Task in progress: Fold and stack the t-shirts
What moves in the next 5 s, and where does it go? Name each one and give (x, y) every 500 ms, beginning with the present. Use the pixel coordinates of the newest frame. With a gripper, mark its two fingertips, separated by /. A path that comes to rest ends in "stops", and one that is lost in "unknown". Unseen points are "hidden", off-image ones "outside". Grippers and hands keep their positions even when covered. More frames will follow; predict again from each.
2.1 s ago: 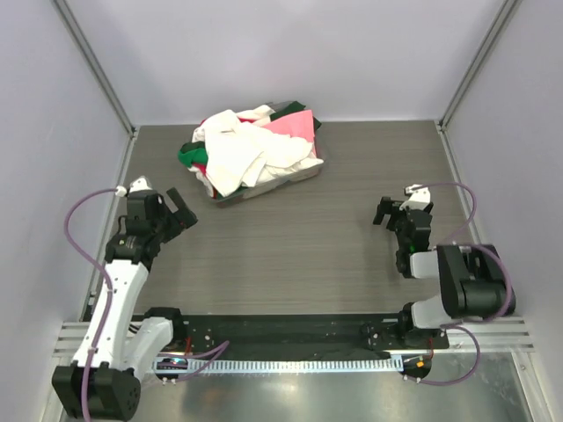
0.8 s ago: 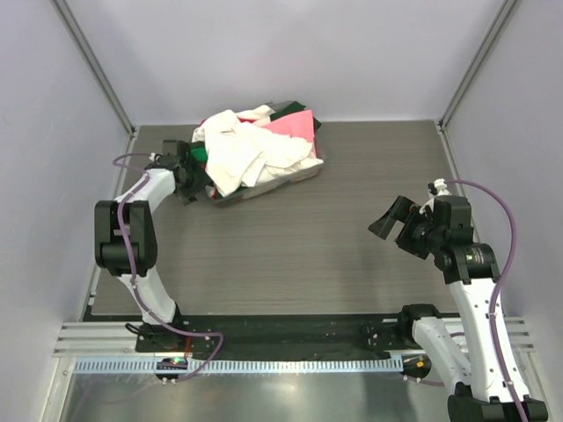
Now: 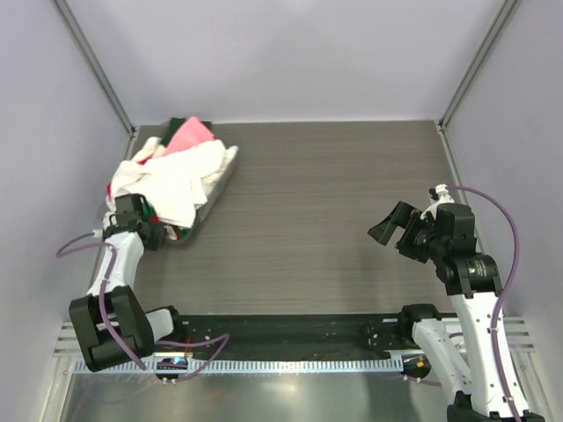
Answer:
clear plastic bin of clothes: (172, 182) (141, 171) (149, 159) (150, 159) (150, 159) (150, 159) (150, 159) (150, 159) (147, 159) stops
white t-shirt with robot print: (172, 179) (144, 165) (155, 145) (155, 149) (157, 149) (157, 149) (159, 144) (163, 53) (254, 142) (319, 216) (305, 224)
robot's left gripper: (164, 239)/(164, 237) (150, 225)/(150, 223) (148, 213)/(151, 191) (128, 205)/(134, 179) (138, 166)/(151, 146) (142, 170)/(148, 163) (147, 133)/(147, 133) outside (298, 43)/(298, 43) (242, 132)/(243, 127) (224, 187)/(235, 170)
robot's right gripper: (370, 231)/(396, 243) (367, 237)/(392, 250) (365, 236)/(391, 250) (366, 237)/(391, 250) (367, 236)/(393, 250) (367, 237)/(393, 251) (367, 237)/(393, 251) (369, 236)/(395, 250) (385, 209)/(411, 226) (365, 229)/(390, 244) (350, 242)/(377, 256)

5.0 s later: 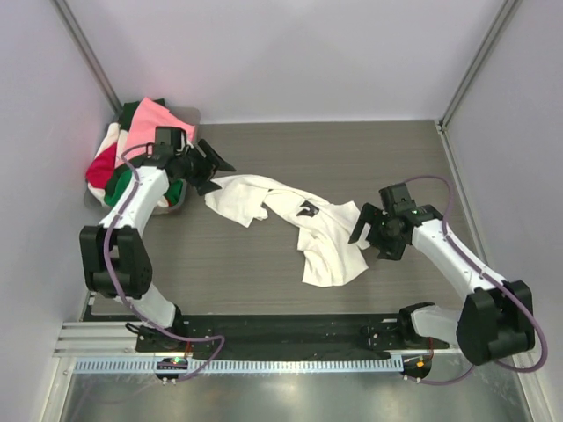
white t-shirt with robot print: (304, 224) (304, 224) (304, 224) (304, 224) (306, 224) (308, 224) (310, 220) (311, 198) (326, 205) (346, 250) (306, 225)
robot's left gripper: (222, 186)/(234, 170) (228, 231)/(244, 220) (224, 234)/(240, 224) (225, 238)/(240, 229) (240, 225)/(255, 219) (244, 221)/(248, 220) (235, 200)/(235, 200) (195, 142)/(195, 142) (129, 165)/(129, 165) (169, 133)/(169, 133) (201, 158)/(213, 152)
robot's right gripper: (350, 242)/(378, 256) (362, 227)/(388, 243) (366, 235)/(384, 257) (369, 238)/(372, 243) (371, 235)/(371, 236) (371, 232)/(372, 233) (382, 210)/(382, 211) (423, 126)/(424, 127) (518, 166)/(519, 166) (533, 90)/(535, 90) (388, 100)/(412, 110)

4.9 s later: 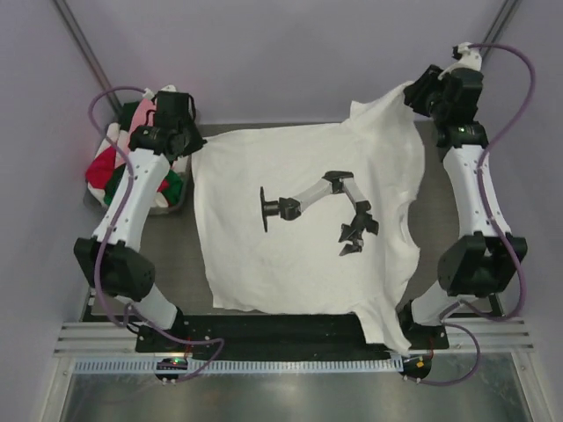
white t-shirt with robot print: (306, 218) (307, 243) (307, 242) (304, 225) (304, 198) stops
robot's left gripper: (199, 144)/(200, 144) (208, 180)/(227, 173) (211, 222)/(228, 215) (214, 193)/(230, 186) (216, 177)/(232, 169) (187, 210)/(205, 197) (190, 249)/(204, 236) (194, 248)/(200, 242) (197, 238)/(197, 238) (198, 236)/(198, 236) (193, 239)/(193, 239)
robot's right gripper: (407, 88)/(418, 92) (382, 130)/(406, 141) (359, 185)/(381, 196) (357, 165)/(378, 174) (351, 141)/(371, 152) (374, 157)/(399, 170) (370, 241)/(395, 259) (368, 256)/(392, 276) (359, 281)/(377, 294) (363, 286)/(363, 286) (371, 265)/(372, 265)

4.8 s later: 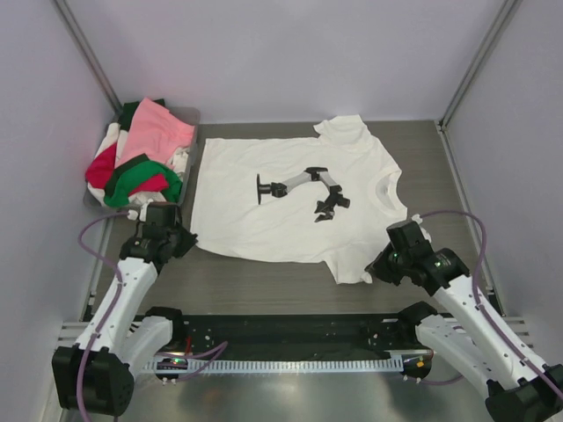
white t-shirt with robot print: (302, 200) (301, 188) (301, 180) (301, 178) (301, 178) (301, 178) (302, 175) (305, 179) (307, 198) (307, 212) (307, 212)
robot's left gripper: (195, 240)/(195, 240) (193, 225)/(193, 225) (192, 196)/(192, 196) (199, 179)/(209, 171) (188, 212)/(203, 198) (195, 230)/(209, 216) (200, 220)/(201, 218) (197, 201)/(197, 201) (196, 266)/(204, 257) (180, 229)/(198, 215) (179, 241)/(198, 230)
robot's right gripper: (368, 270)/(368, 270) (371, 224)/(371, 224) (370, 168)/(370, 168) (355, 140)/(377, 151) (374, 197)/(397, 211) (378, 207)/(396, 222) (392, 212)/(392, 213) (406, 196)/(407, 197) (399, 246)/(420, 269) (395, 197)/(416, 219) (355, 133)/(376, 144)

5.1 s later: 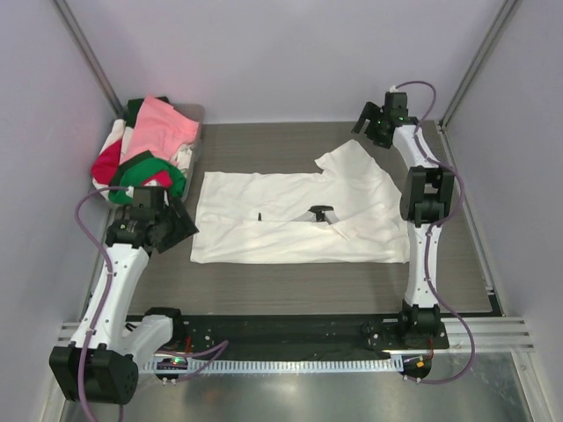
white t-shirt with robot print: (307, 212) (307, 212) (307, 213) (308, 214) (313, 212) (313, 212) (313, 212) (313, 213) (313, 220) (313, 225) (313, 227)
robot's left gripper: (177, 241)/(196, 230) (174, 240)/(193, 229) (173, 240)/(191, 229) (203, 177)/(219, 169) (212, 162)/(226, 156) (217, 166)/(230, 161) (225, 161)/(225, 161) (220, 168)/(220, 168) (214, 176)/(214, 176) (207, 193)/(207, 193) (206, 206)/(206, 206)
robot's right gripper: (351, 132)/(372, 142) (338, 137)/(351, 140) (348, 148)/(349, 148) (376, 159)/(376, 159) (394, 158)/(394, 158) (384, 158)/(384, 158) (380, 158)/(380, 159) (359, 154)/(359, 154) (375, 169)/(376, 169) (390, 203)/(390, 203) (405, 220)/(405, 220)

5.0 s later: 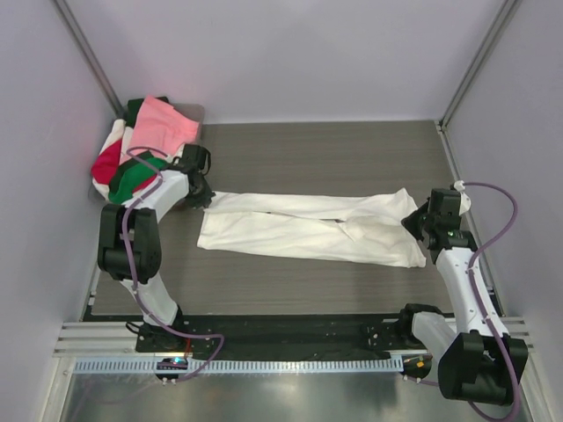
white t-shirt with robot print: (313, 227) (313, 227) (313, 227) (305, 216) (300, 214) stops
robot's left gripper: (206, 206)/(206, 206) (193, 224)/(210, 214) (219, 199)/(235, 192) (227, 228)/(243, 223) (285, 273)/(300, 265) (297, 281)/(313, 273) (270, 251)/(288, 245) (234, 282)/(253, 276) (244, 295)/(260, 289) (260, 300)/(276, 294) (270, 300)/(270, 300)
robot's right gripper: (406, 221)/(406, 221) (403, 236)/(418, 260) (379, 221)/(396, 243) (363, 196)/(380, 216) (307, 135)/(324, 148) (289, 133)/(304, 146) (304, 127)/(324, 142) (323, 258)/(351, 268) (329, 290)/(343, 295) (330, 293)/(330, 293) (332, 295)/(332, 295)

